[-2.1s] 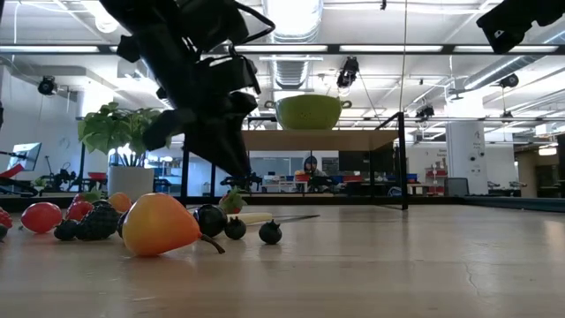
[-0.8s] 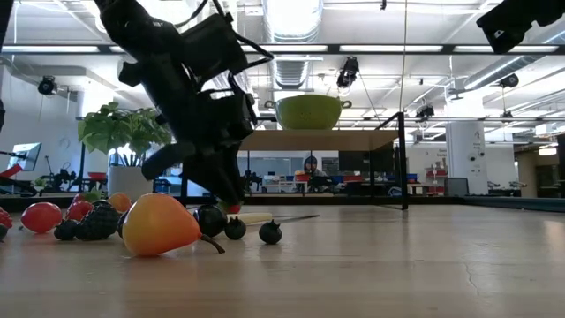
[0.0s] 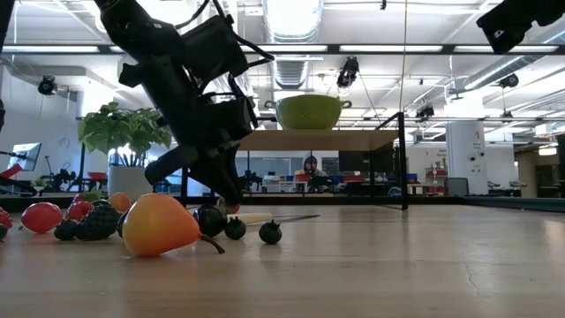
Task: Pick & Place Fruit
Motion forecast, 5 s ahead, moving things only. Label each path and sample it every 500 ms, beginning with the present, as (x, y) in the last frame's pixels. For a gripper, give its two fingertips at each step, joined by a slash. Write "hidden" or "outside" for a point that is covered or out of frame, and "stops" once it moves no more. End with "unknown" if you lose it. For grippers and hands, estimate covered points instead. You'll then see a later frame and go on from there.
red strawberry with green leaves: (230, 203) (257, 185) (324, 99) (335, 50) (326, 56) (319, 73) hidden hidden hidden hidden hidden
robot's left gripper: (238, 201)/(237, 201) (269, 171)/(269, 171) (331, 79)/(331, 79) (342, 21)/(342, 21) (318, 57)/(319, 57) (320, 63)/(320, 63) (325, 80)/(326, 80) (323, 82)/(326, 83) (312, 31)/(315, 30) outside (213, 33)/(190, 22)

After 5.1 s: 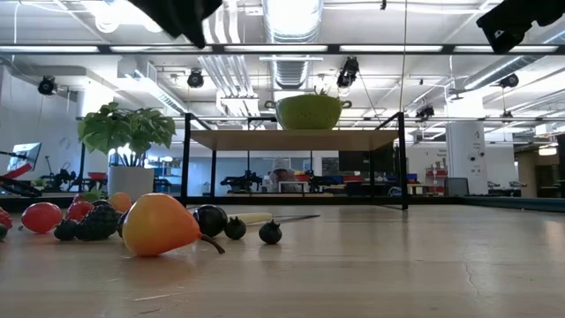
dark blueberry: (1, 231) (1, 231) (1, 231) (1, 231) (1, 231) (1, 231) (1, 232) (8, 223) (87, 153) (258, 50) (278, 52)
robot's left gripper: (201, 49)/(178, 39) (145, 138)/(111, 130) (84, 147)/(30, 134) (13, 188)/outside (17, 232)/outside (31, 234)/outside (14, 237)/outside (12, 238)/outside (140, 145)/(124, 149) (284, 38)/(284, 44) (323, 33)/(326, 36)

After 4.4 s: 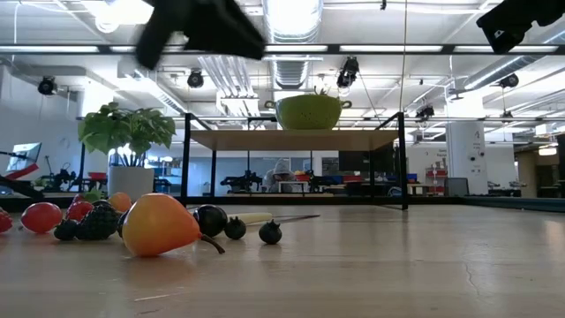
dark blueberry: (254, 49) (274, 51) (294, 53) (309, 57) (302, 68) (299, 83) (297, 95) hidden hidden hidden hidden
robot's left gripper: (264, 44)/(263, 51) (322, 36)/(324, 39) (320, 40)/(323, 41) (308, 59)/(312, 58) (302, 70)/(305, 69) (297, 87)/(301, 86) (296, 99)/(300, 98) (292, 97)/(300, 97) (289, 74)/(293, 72) (255, 69)/(247, 63) (195, 59)/(174, 48)

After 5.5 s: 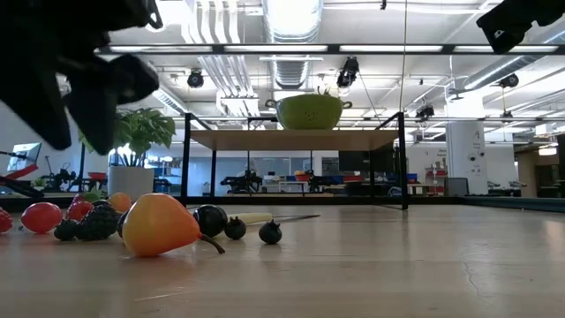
small dark berry: (67, 230) (67, 230) (67, 230) (67, 230) (66, 230) (75, 216) (129, 156) (189, 122) (250, 88) (284, 75) (281, 88)
robot's left gripper: (106, 150)/(68, 145) (92, 186)/(54, 184) (74, 232)/(37, 237) (78, 232)/(42, 236) (79, 231)/(47, 235) (77, 231)/(62, 233) (166, 127)/(160, 130) (254, 17)/(256, 22) (298, 44)/(301, 46) (284, 79)/(287, 79) (282, 91)/(285, 91)

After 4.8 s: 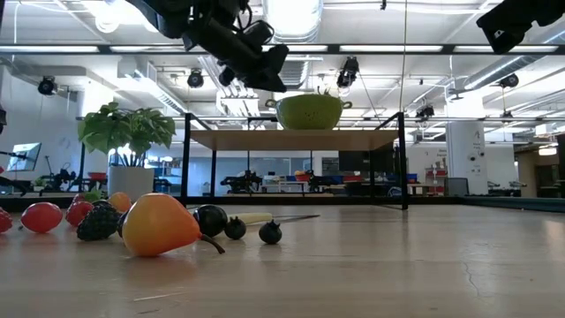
robot's left gripper: (280, 90)/(284, 90) (283, 92)/(286, 92) (283, 96)/(286, 95) (281, 97)/(288, 96) (281, 84)/(285, 84) (231, 86)/(224, 85) (145, 89)/(115, 88) (118, 180)/(82, 186) (111, 204)/(73, 212) (123, 196)/(66, 208) (120, 225)/(63, 242)

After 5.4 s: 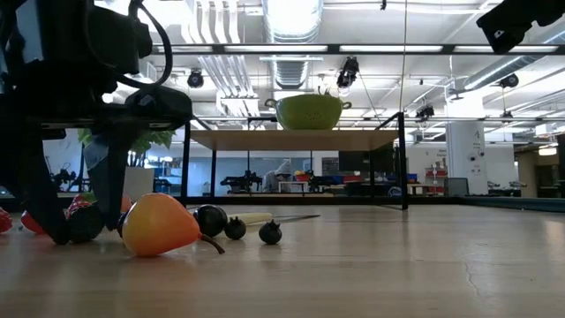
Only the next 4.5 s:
large blackberry: (86, 223) (131, 190) (219, 125) (290, 74) (305, 69) (298, 85) (293, 96) hidden hidden hidden
robot's left gripper: (115, 227)/(70, 240) (138, 198)/(109, 209) (247, 93)/(242, 108) (302, 70)/(304, 80) (305, 49)/(311, 55) (295, 85)/(302, 86) (292, 101)/(298, 101) (290, 102)/(298, 102) (290, 86)/(300, 86) (294, 75)/(295, 71)

